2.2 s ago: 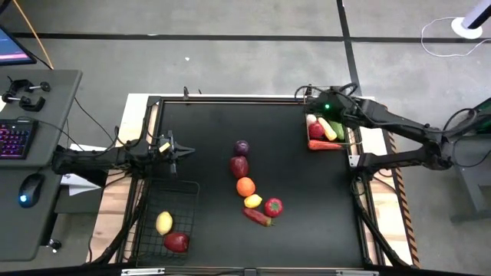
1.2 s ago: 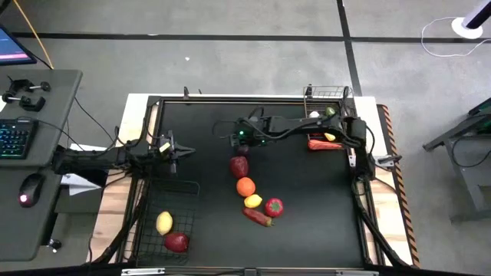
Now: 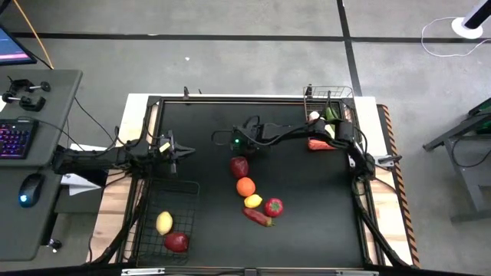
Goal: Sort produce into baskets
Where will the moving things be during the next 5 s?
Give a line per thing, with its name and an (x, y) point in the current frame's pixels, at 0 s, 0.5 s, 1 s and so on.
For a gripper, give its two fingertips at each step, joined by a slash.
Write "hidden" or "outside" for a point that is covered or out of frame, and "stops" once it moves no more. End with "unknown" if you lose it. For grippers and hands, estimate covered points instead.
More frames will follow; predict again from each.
right gripper: (245, 140)/(239, 154) (246, 131)/(239, 145) (214, 166)/(210, 180) (188, 194)/(186, 209) (186, 191)/(183, 210) (183, 189)/(180, 210) (203, 161)/(202, 184) (234, 153)/(240, 177) (255, 177)/(261, 202) (262, 199)/(264, 224) (259, 210)/(257, 228)

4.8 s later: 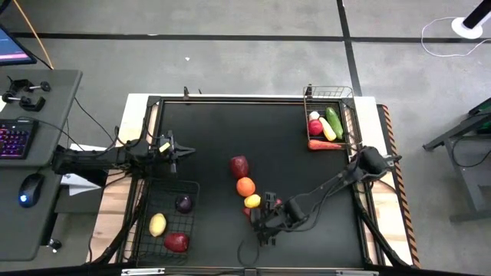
long red chili pepper: (258, 217) (255, 222) (262, 202) (319, 132) stops
red tomato: (274, 207) (288, 205) hidden (278, 203) (288, 202) (282, 203) (282, 201) (285, 206) (280, 202) stops
right gripper: (260, 206)/(257, 229) (259, 216)/(256, 227) (266, 197)/(265, 208) (323, 128)/(319, 138) (322, 113)/(313, 123) (277, 137)/(268, 153) (248, 150)/(238, 170) (245, 153)/(233, 172) (244, 155)/(231, 173) stops

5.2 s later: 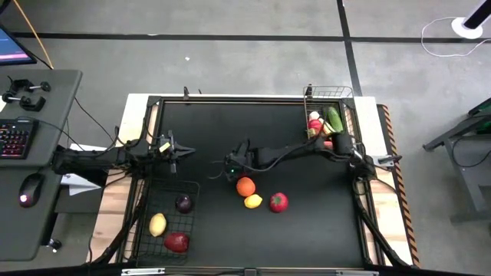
dark purple plum: (183, 203) (183, 203) (183, 203) (183, 203) hidden hidden (182, 203) (174, 201) (163, 198) stops
dark red oblong fruit: (239, 166) hidden (234, 164) (186, 184) (183, 196) (180, 198) (180, 192) (179, 210) (174, 227) stops
right gripper: (245, 159)/(232, 173) (242, 158)/(230, 172) (237, 155)/(226, 170) (190, 176)/(187, 192) (186, 187)/(182, 206) (184, 188)/(179, 208) (184, 182)/(179, 203) (184, 179)/(179, 204) (194, 158)/(192, 182) (220, 140)/(227, 161) (241, 141)/(247, 163)

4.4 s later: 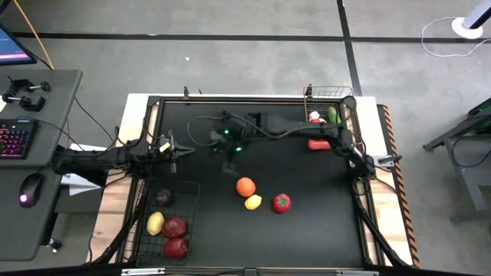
orange: (245, 187) (245, 187) (245, 187) (245, 187) (245, 187) (245, 187) (245, 187) hidden hidden hidden (285, 136)
right gripper: (216, 140)/(223, 160) (237, 141)/(243, 162) (254, 143)/(258, 166) (256, 155)/(254, 178) (259, 167)/(250, 189) (253, 171)/(243, 191) (251, 171)/(241, 190) (248, 176)/(237, 197) (245, 178)/(237, 196) (242, 177)/(235, 194) (278, 140)/(271, 155)

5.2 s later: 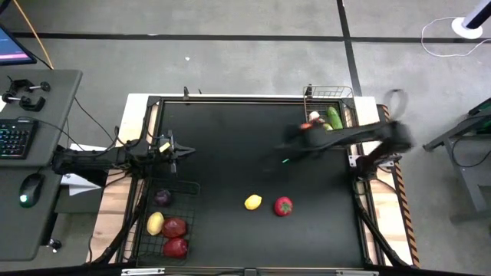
orange: (306, 132) hidden hidden (242, 168) (190, 199) (182, 194) (181, 204) stops
right gripper: (309, 126)/(302, 141) (324, 113)/(315, 128) (309, 119)/(300, 133) (246, 160)/(238, 173) (193, 190)/(186, 207) (185, 185)/(179, 203) (186, 177)/(181, 199) (199, 162)/(200, 184) (234, 153)/(237, 175) (257, 171)/(257, 194) (255, 185)/(258, 207)

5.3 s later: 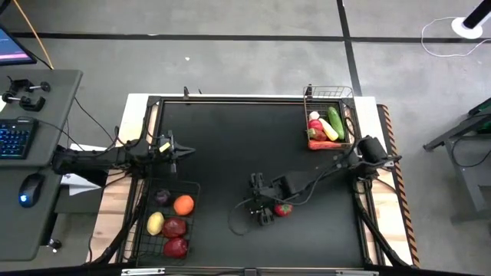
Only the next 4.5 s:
yellow lemon: hidden hidden hidden hidden hidden hidden (222, 188) (196, 199) (171, 211) (171, 211)
right gripper: (251, 192)/(257, 213) (250, 194)/(256, 211) (249, 192)/(254, 207) (257, 160)/(262, 175) (286, 135)/(287, 150) (272, 150)/(270, 163) (226, 182)/(224, 193) (201, 193)/(198, 204) (176, 203)/(172, 215) (176, 203)/(172, 215)

